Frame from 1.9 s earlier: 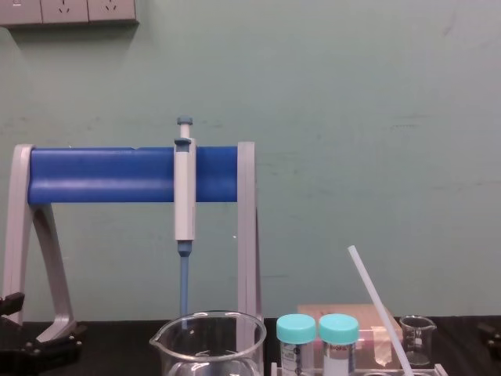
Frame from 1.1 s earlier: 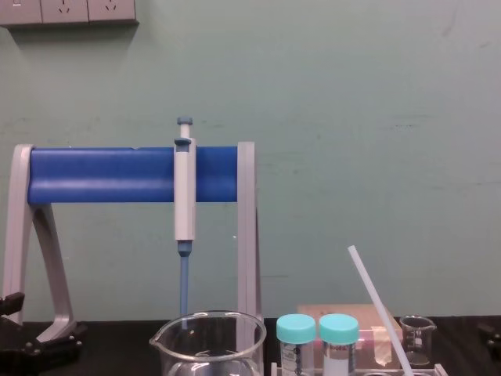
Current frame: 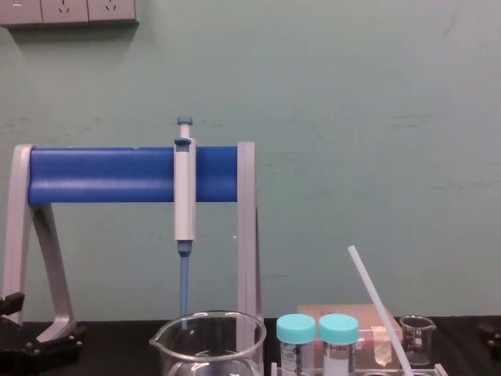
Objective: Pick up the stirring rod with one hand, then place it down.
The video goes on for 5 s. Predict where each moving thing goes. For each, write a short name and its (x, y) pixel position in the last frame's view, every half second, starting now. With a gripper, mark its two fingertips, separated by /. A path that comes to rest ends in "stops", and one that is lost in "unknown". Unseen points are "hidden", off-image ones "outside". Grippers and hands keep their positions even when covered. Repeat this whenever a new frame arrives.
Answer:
white plastic stirring rod: (395, 342) (395, 342) (395, 342) (395, 342) (395, 342) (395, 342) (395, 341) (396, 337) (396, 324) (400, 256) (420, 186)
right black gripper: (481, 331)/(499, 322) (459, 298)/(499, 289) (404, 287)/(447, 277) (362, 290)/(406, 278) (346, 296)/(384, 283) (351, 294)/(378, 285) (358, 292)/(374, 286) (365, 288)/(375, 284) (369, 270)/(379, 267) (381, 198)/(394, 195) (404, 125)/(419, 123)

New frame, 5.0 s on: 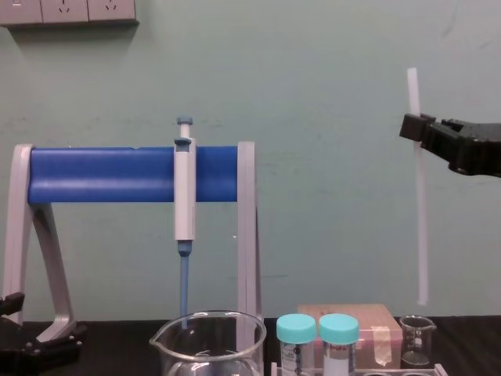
white plastic stirring rod: (420, 186) (433, 191) (438, 194) (441, 195) (444, 195) (443, 195) (444, 196) (441, 203) (423, 235) (407, 264) (401, 295)
right black gripper: (404, 125)/(419, 123) (415, 130)/(430, 127) (420, 133)/(435, 130) (422, 133)/(437, 130) (425, 133)/(440, 130) (424, 133)/(439, 130) (424, 134)/(440, 131) (422, 142)/(437, 138) (404, 175)/(419, 172) (388, 206)/(402, 203) (379, 238)/(393, 235)

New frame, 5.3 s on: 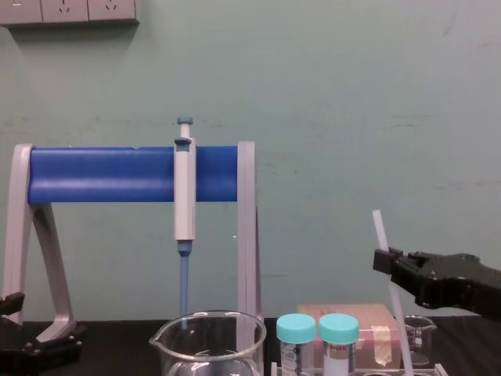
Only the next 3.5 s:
white plastic stirring rod: (399, 316) (405, 336) (400, 339) (397, 341) stops
right black gripper: (377, 261)/(389, 257) (378, 286)/(390, 281) (372, 286)/(388, 279) (361, 289)/(391, 276) (389, 258)/(437, 247) (441, 290)/(490, 279) (451, 300)/(499, 290) (452, 300)/(499, 290)

